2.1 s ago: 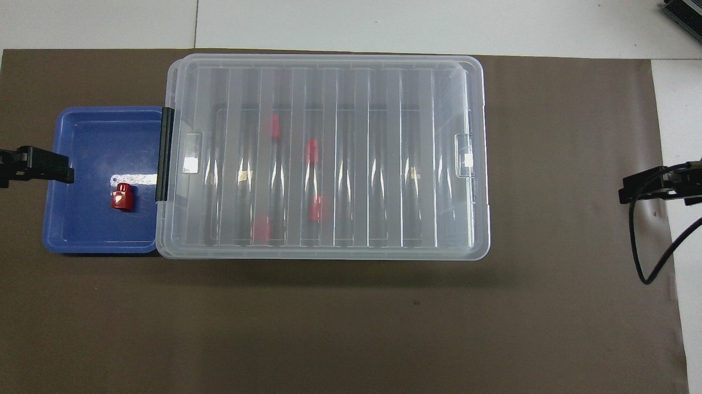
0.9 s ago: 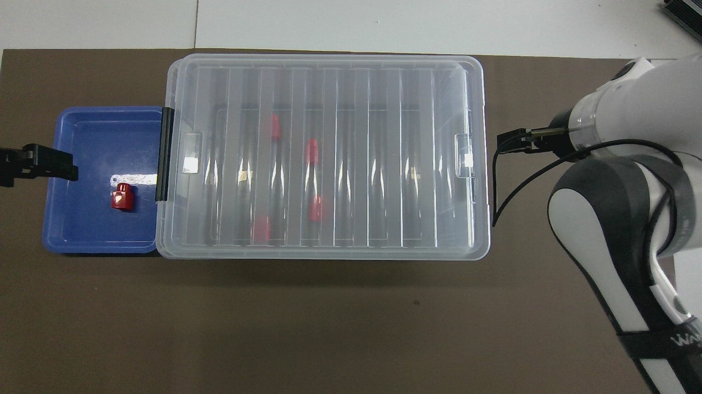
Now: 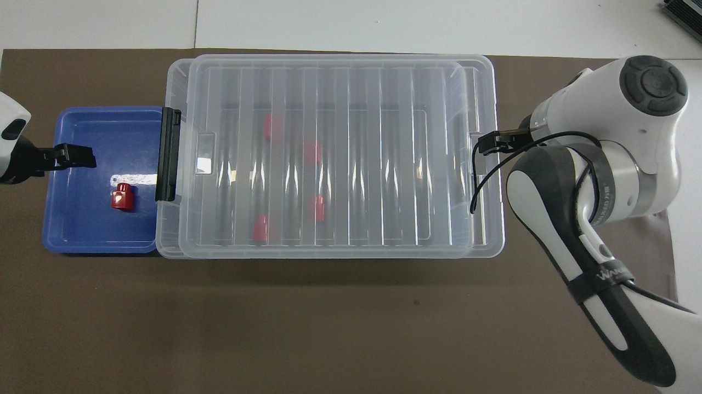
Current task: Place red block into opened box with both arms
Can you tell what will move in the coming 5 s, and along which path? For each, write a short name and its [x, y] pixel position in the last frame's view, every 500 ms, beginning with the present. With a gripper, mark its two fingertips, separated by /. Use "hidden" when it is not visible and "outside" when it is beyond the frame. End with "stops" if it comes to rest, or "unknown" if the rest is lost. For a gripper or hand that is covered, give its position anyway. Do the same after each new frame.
red block: [123, 197] [123, 197] [123, 197] [123, 197] [119, 194] [109, 179] [115, 167] [181, 159] [224, 166] [239, 168] [241, 171]
clear ribbed plastic lid: [341, 155] [374, 155] [405, 156] [416, 156] [418, 156] [418, 156] [420, 157] [426, 158] stops
robot's left gripper: [89, 160]/[40, 169] [124, 177]/[82, 185] [137, 191]/[98, 197] [138, 198]/[100, 201] [128, 199]/[114, 200] [116, 181]/[101, 182] [121, 163]/[103, 167] [203, 151]/[187, 160] [231, 161]/[216, 167] [248, 166]/[234, 170] [247, 170]/[234, 174]
robot's right gripper: [532, 148]/[488, 150] [563, 146]/[517, 146] [596, 150]/[548, 151] [610, 154]/[561, 157] [612, 155]/[562, 158] [615, 154]/[565, 160] [617, 153]/[568, 161] [625, 152]/[575, 162] [641, 145]/[587, 151] [677, 178]/[616, 173] [679, 193]/[617, 187]

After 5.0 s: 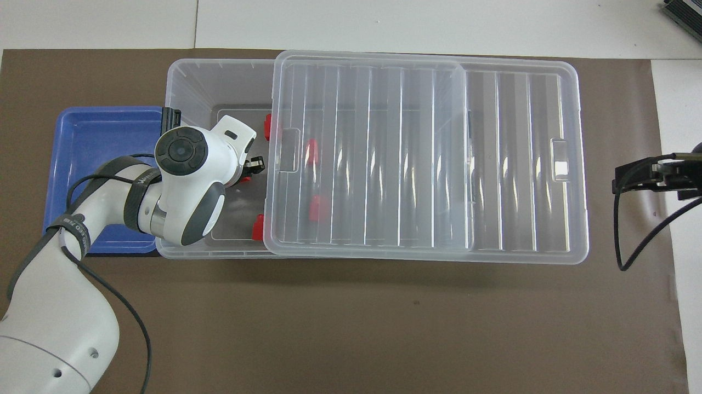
clear ribbed plastic lid: [426, 158] [426, 158] [426, 158] [426, 158] [426, 158] [426, 158] [424, 158] [404, 158] [381, 158] [357, 156] [342, 157]
robot's left gripper: [247, 170]/[233, 174] [256, 171]/[222, 180] [246, 165]/[207, 179] [232, 164]/[192, 186] [163, 154]/[111, 175] [60, 176]/outside [58, 185]/outside [57, 186]/outside [89, 180]/[31, 184] [95, 177]/[37, 180] [98, 177]/[40, 180]
robot's right gripper: [679, 193]/[617, 187] [678, 190]/[616, 185] [678, 190]/[616, 185] [674, 185]/[618, 182] [639, 145]/[633, 145] [601, 118]/[601, 118] [582, 110]/[582, 110] [560, 105]/[559, 105] [536, 107]/[535, 107] [512, 112]/[511, 112] [496, 115]/[495, 115]

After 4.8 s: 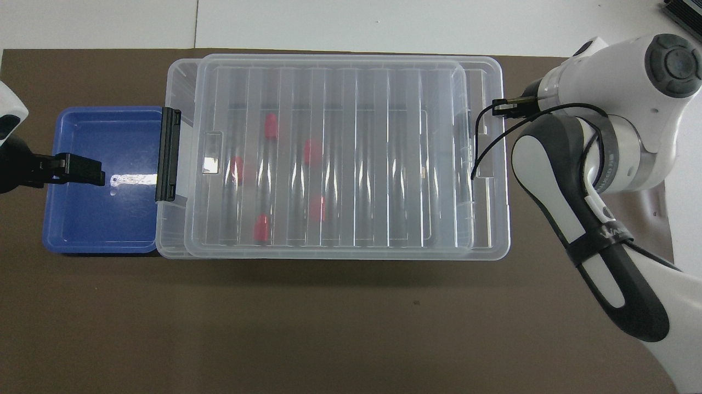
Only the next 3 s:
clear ribbed plastic lid: [348, 156] [337, 157] [329, 158] stops
robot's right gripper: [502, 113]/[502, 113] [490, 115]/[489, 115] [485, 119]/[485, 119] [537, 125]/[515, 126] [640, 155]/[584, 155] [669, 186]/[609, 184] [670, 187]/[610, 184]

